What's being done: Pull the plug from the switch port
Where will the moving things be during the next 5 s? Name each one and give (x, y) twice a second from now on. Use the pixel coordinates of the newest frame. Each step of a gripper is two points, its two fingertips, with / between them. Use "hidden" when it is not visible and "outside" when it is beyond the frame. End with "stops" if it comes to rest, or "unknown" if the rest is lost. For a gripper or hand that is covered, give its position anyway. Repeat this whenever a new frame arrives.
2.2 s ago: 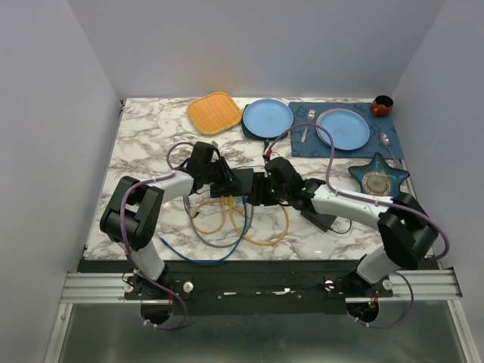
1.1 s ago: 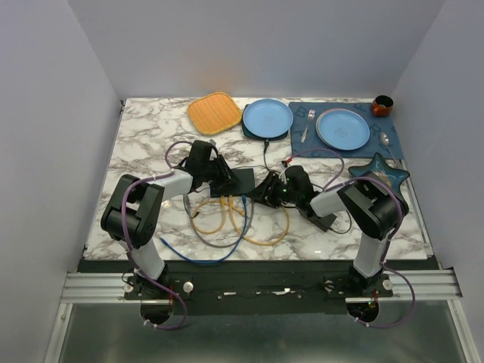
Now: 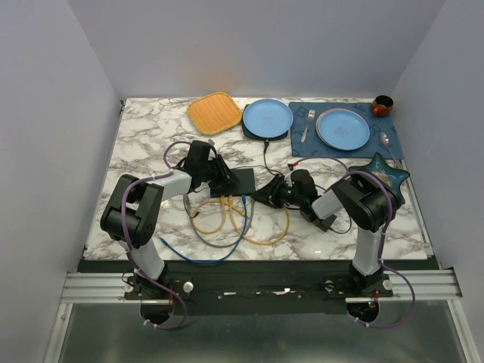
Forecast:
grey ethernet cable: (219, 226) (219, 226) (219, 226) (220, 226) (222, 228) (231, 234) (239, 230) (241, 230) (243, 229) (249, 224) (257, 214)
robot's left gripper: (233, 183)/(237, 180) (233, 183)/(238, 180) (240, 191)/(245, 188) (246, 196)/(250, 194) (247, 196)/(251, 193) (239, 189)/(243, 186) (230, 183)/(238, 178) (236, 205)/(249, 201) (229, 210)/(241, 206) (222, 205)/(240, 199) (232, 185)/(250, 187)
robot's right gripper: (252, 194)/(255, 197) (254, 195)/(254, 196) (253, 196)/(253, 196) (253, 197)/(253, 197) (255, 202)/(255, 202) (273, 201)/(273, 201) (284, 204)/(296, 204) (284, 212)/(297, 213) (286, 204)/(287, 204) (293, 186)/(293, 186) (291, 165)/(291, 165)

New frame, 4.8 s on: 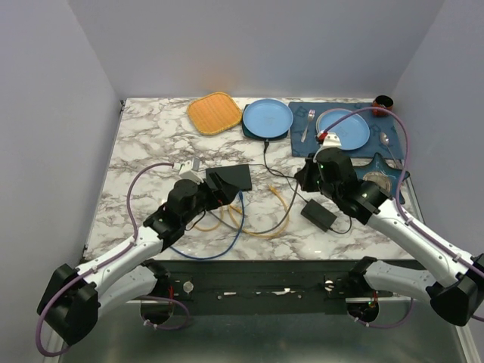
grey ethernet cable: (255, 216) (259, 210) (262, 201) (265, 193) (276, 189) (268, 178) (260, 166) (217, 141) (169, 161) (150, 181) (147, 180)
blue ethernet cable: (212, 237) (213, 235) (218, 231) (223, 227) (238, 231) (239, 233) stops
looped yellow ethernet cable: (211, 213) (212, 213) (219, 214) (226, 216) (240, 221) (239, 219) stops
curved yellow ethernet cable: (262, 214) (263, 212) (266, 208) (268, 204) (280, 205) (279, 203) stops
thin black power cord: (238, 166) (238, 166) (238, 166) (238, 166) (246, 166) stops
robot's left gripper: (221, 192)/(238, 187) (257, 199)/(274, 210) (269, 206)/(281, 215) (280, 201)/(280, 201) (297, 194)/(297, 194) (278, 192)/(278, 192) (273, 184)/(273, 184) (241, 113)/(241, 113) (152, 147)/(152, 147) (151, 154)/(170, 139) (224, 191)/(225, 190)
robot's right gripper: (298, 174)/(298, 174) (286, 167)/(286, 167) (282, 171)/(282, 171) (288, 177)/(304, 177) (296, 182)/(313, 184) (297, 193)/(313, 195) (292, 216)/(301, 217) (295, 206)/(307, 207) (295, 207)/(307, 208) (285, 205)/(297, 205) (272, 198)/(275, 199)

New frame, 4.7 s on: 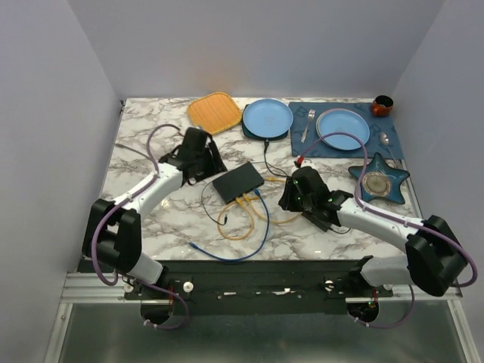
blue ethernet cable: (241, 235) (239, 236) (220, 234) (217, 234) stops
looped yellow ethernet cable: (239, 216) (239, 216) (225, 215) (222, 215) stops
curved yellow ethernet cable: (278, 200) (278, 200) (268, 206) (265, 207) stops
robot's left gripper: (208, 174)/(223, 168) (221, 193)/(221, 193) (214, 202)/(214, 202) (207, 193)/(207, 193) (208, 193)/(208, 193) (211, 196)/(211, 196) (213, 196)/(213, 196) (213, 181)/(213, 181) (224, 180)/(224, 180) (233, 181)/(233, 181) (234, 182)/(234, 182)
robot's right gripper: (280, 202)/(285, 202) (269, 205)/(270, 205) (250, 213)/(251, 212) (255, 198)/(260, 198) (259, 194)/(268, 193) (258, 199)/(262, 198) (248, 216)/(251, 215) (258, 209)/(267, 209) (249, 200)/(257, 203) (246, 196)/(252, 200) (247, 194)/(250, 198)

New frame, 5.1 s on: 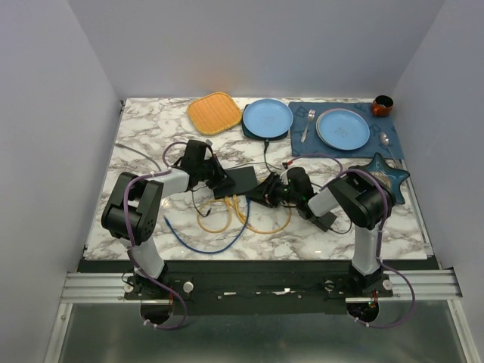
blue ethernet cable: (215, 231) (215, 231) (215, 231) (215, 231) (215, 231) (218, 240) (233, 225) (234, 217) (228, 216) (192, 213) (148, 209)
robot's left gripper: (234, 182)/(234, 182) (234, 182)/(234, 182) (234, 182)/(234, 182) (236, 186)/(236, 186) (244, 198)/(244, 198) (246, 192)/(246, 192) (231, 178)/(248, 172) (254, 206)/(271, 213) (262, 209)/(262, 209) (189, 132)/(189, 132) (136, 155)/(155, 140)
robot's right gripper: (247, 193)/(250, 197) (247, 192)/(249, 195) (247, 194)/(248, 195) (247, 195)/(247, 195) (247, 195)/(247, 195) (252, 203)/(252, 204) (263, 175)/(264, 175) (268, 183)/(269, 183) (271, 185)/(280, 185) (280, 184)/(290, 185) (279, 191)/(290, 191)

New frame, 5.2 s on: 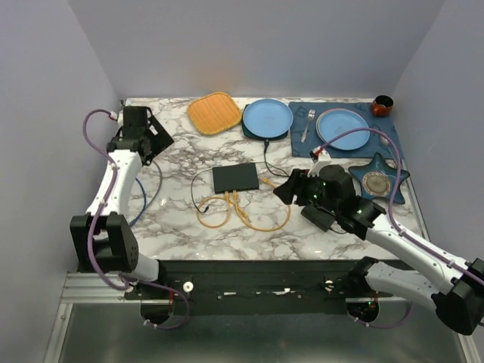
looped yellow ethernet cable: (219, 210) (219, 210) (219, 210) (219, 210) (219, 210) (219, 210) (219, 209) (222, 203) stops
robot's left gripper: (149, 158)/(169, 144) (201, 195)/(219, 184) (210, 197)/(225, 187) (213, 206)/(223, 199) (212, 212)/(220, 206) (215, 212)/(223, 205) (222, 204)/(230, 198) (231, 190)/(238, 183) (221, 195)/(229, 189) (211, 212)/(218, 206) (209, 215)/(217, 209)
robot's right gripper: (275, 190)/(288, 189) (255, 176)/(259, 176) (241, 169)/(246, 169) (252, 188)/(258, 188) (240, 217)/(249, 214) (240, 178)/(243, 177) (248, 168)/(250, 168) (254, 177)/(256, 177) (257, 178)/(260, 178) (246, 204)/(254, 203) (248, 210)/(253, 209)

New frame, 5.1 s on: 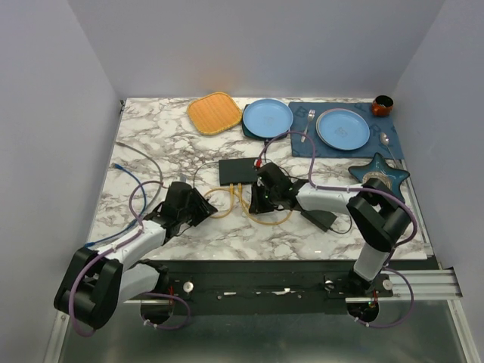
looped yellow ethernet cable: (223, 200) (225, 200) (229, 200) (242, 204) (244, 205) (244, 205) (247, 205) (250, 204) (248, 203) (247, 204) (230, 211)
curved yellow ethernet cable: (268, 203) (268, 203) (269, 202) (276, 200) (279, 200) (280, 200) (280, 200) (281, 199) (281, 199) (281, 199) (271, 211)
thin black power cord: (244, 159) (244, 159) (246, 159) (253, 159) (254, 160) (254, 160) (254, 160) (254, 160) (256, 159) (256, 159) (251, 160)
robot's left gripper: (209, 215)/(216, 209) (206, 215)/(213, 210) (204, 217)/(212, 211) (203, 218)/(210, 212) (205, 213)/(213, 208) (220, 208)/(227, 203) (236, 211)/(244, 209) (241, 215)/(246, 214) (241, 228)/(241, 228) (212, 208)/(212, 208) (207, 190)/(207, 190)
robot's right gripper: (250, 212)/(253, 211) (255, 215)/(255, 215) (276, 216)/(276, 216) (292, 222)/(292, 222) (287, 224)/(298, 222) (253, 199)/(261, 196) (255, 169)/(261, 169) (255, 172)/(261, 171) (257, 177)/(262, 177) (258, 194)/(262, 194) (247, 206)/(252, 207)

